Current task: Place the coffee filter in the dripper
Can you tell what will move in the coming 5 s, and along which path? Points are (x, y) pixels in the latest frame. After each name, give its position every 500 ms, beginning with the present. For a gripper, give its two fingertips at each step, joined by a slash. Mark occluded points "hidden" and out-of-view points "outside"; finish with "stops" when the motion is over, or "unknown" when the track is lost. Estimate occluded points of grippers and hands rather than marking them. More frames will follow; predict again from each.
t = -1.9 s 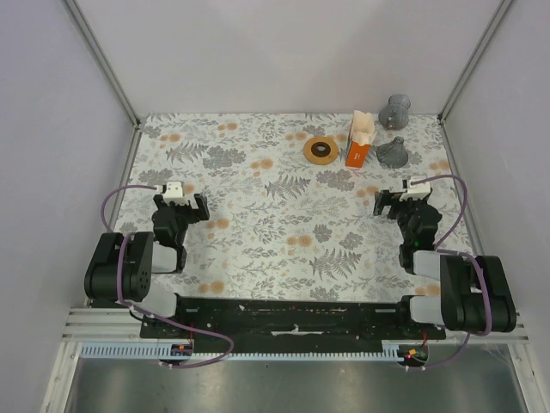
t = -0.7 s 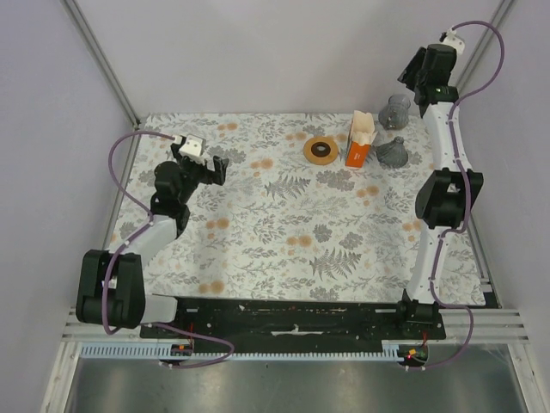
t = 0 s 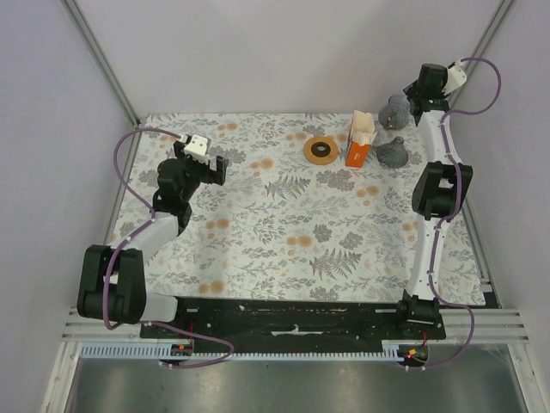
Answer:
glass carafe with handle: (394, 113) (394, 113) (393, 113) (388, 112) (382, 113) (330, 118) (293, 160) (281, 209) (280, 219) stops
robot's left gripper: (201, 150)/(227, 159) (201, 148)/(227, 158) (201, 148)/(226, 157) (200, 148)/(226, 157) (200, 148)/(226, 157) (202, 149)/(227, 158) (204, 152)/(229, 161) (205, 163)/(230, 173) (208, 169)/(232, 180) stops
robot's right gripper: (412, 91)/(420, 101) (406, 106)/(413, 115) (406, 109)/(410, 115) (405, 115)/(405, 115) (411, 108)/(411, 108) (379, 70)/(379, 70) (290, 149)/(290, 149) (281, 202)/(281, 202) (277, 206)/(281, 197) (354, 121)/(374, 117) (397, 133)/(410, 139)

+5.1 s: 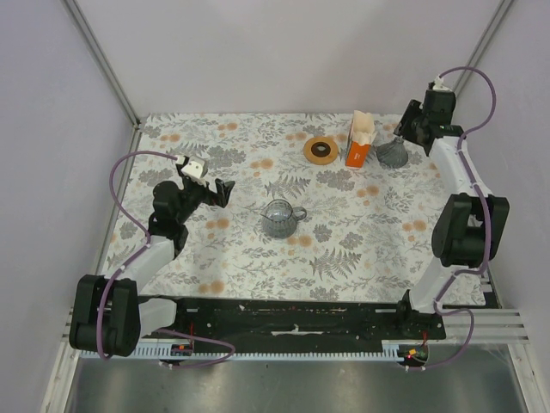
wooden ring dripper holder: (321, 151) (321, 151) (321, 151) (321, 151) (321, 151) (320, 168) (319, 178) (309, 165) (282, 162) (271, 167) (261, 171)
robot's left gripper: (209, 170)/(233, 181) (209, 170)/(233, 181) (209, 171)/(233, 182) (209, 172)/(233, 183) (209, 173)/(233, 183) (208, 173)/(232, 184) (210, 174)/(234, 185) (228, 166)/(244, 191) (239, 153)/(246, 181) (247, 160)/(248, 180) (249, 174)/(249, 174)
robot's right gripper: (395, 130)/(407, 135) (312, 103)/(327, 97) (301, 135)/(317, 128) (307, 142)/(320, 138) (307, 150)/(320, 149) (309, 168)/(315, 166) (314, 181)/(314, 181) (308, 163)/(308, 163) (277, 164)/(277, 164) (260, 169)/(260, 169) (255, 171)/(255, 171)

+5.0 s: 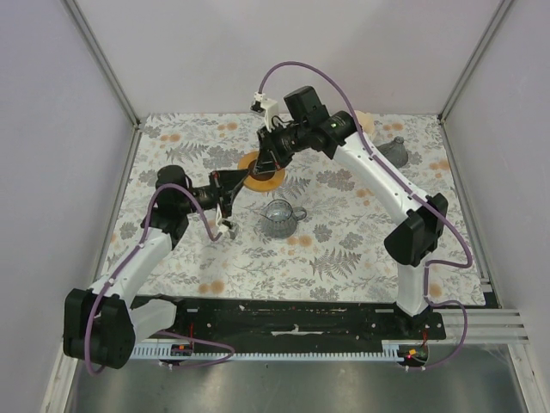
wooden ring dripper holder: (261, 171) (257, 162) (253, 153) (253, 154) (254, 154) (276, 182) (276, 206) stops
robot's left gripper: (249, 174)/(249, 174) (247, 168)/(248, 168) (243, 158)/(243, 159) (244, 156)/(244, 156) (236, 149)/(247, 157) (197, 141)/(221, 141) (196, 147)/(218, 146) (196, 147)/(218, 146) (197, 147)/(219, 146) (199, 148)/(218, 148) (198, 151)/(217, 151)
robot's right gripper: (255, 171)/(255, 171) (267, 157)/(280, 137) (263, 156)/(282, 137) (256, 150)/(271, 137) (259, 147)/(269, 138) (281, 181)/(289, 172) (281, 204)/(288, 195) (279, 208)/(290, 194) (287, 182)/(302, 163) (389, 130)/(410, 132) (407, 126)/(424, 133)

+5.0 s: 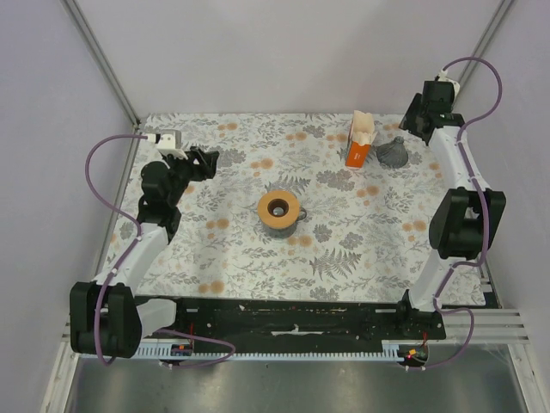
ribbed glass dripper cone: (393, 153) (393, 153) (393, 153) (393, 153) (393, 153) (393, 153) (393, 155) (393, 156) (395, 155) (400, 152) (402, 146)
robot's right gripper: (407, 126)/(424, 133) (421, 103)/(439, 105) (397, 139)/(412, 140) (389, 132)/(400, 134) (390, 136)/(400, 138) (390, 136)/(400, 138) (391, 142)/(399, 144) (394, 144)/(396, 144) (399, 144)/(400, 144) (406, 140)/(407, 140) (408, 134)/(409, 135)

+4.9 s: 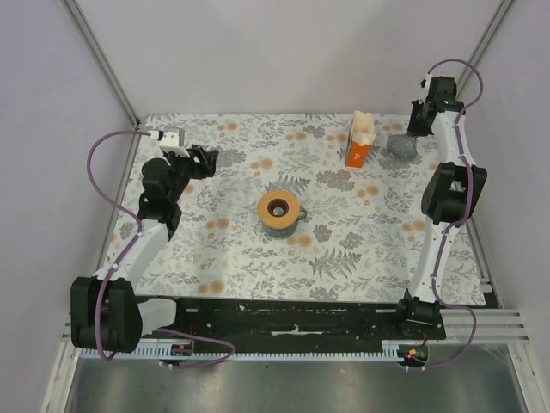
ribbed glass dripper cone: (402, 146) (401, 144) (403, 131) (358, 122) (295, 139) (256, 159) (255, 161) (235, 154) (235, 151) (255, 143) (277, 170)
robot's left gripper: (198, 149)/(216, 150) (198, 148)/(216, 150) (204, 144)/(223, 151) (229, 139)/(242, 162) (238, 136)/(247, 157) (247, 146)/(249, 152) (246, 152)/(246, 152) (226, 153)/(226, 153) (231, 152)/(231, 152) (228, 147)/(245, 154) (225, 137)/(243, 150)
robot's right gripper: (409, 134)/(410, 134) (408, 132)/(409, 132) (413, 118)/(413, 118) (376, 103)/(376, 103) (306, 124)/(307, 124) (264, 143)/(264, 143) (265, 138)/(271, 132) (250, 152)/(264, 131) (244, 144)/(252, 134) (264, 137)/(264, 137) (290, 168)/(290, 168)

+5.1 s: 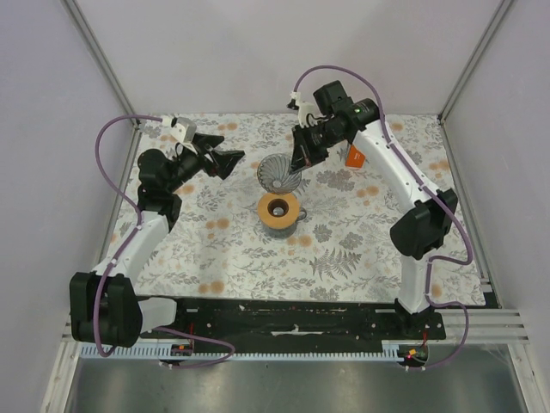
ribbed glass dripper cone: (279, 174) (278, 192) (278, 197) (277, 199) stops
robot's left gripper: (225, 137)/(243, 151) (226, 142)/(244, 155) (223, 145)/(241, 155) (248, 180)/(257, 198) (255, 197)/(252, 220) (260, 205)/(257, 213) (260, 204)/(260, 204) (261, 206)/(261, 206) (261, 209)/(261, 209) (262, 204)/(259, 214) (260, 205)/(253, 221)
robot's right gripper: (291, 172)/(291, 172) (290, 188)/(290, 188) (290, 195)/(290, 195) (288, 197)/(288, 197) (288, 197)/(288, 197) (287, 197)/(287, 197) (287, 195)/(287, 195) (286, 197)/(286, 197) (286, 198)/(286, 198) (284, 202)/(290, 201) (281, 191)/(296, 186)

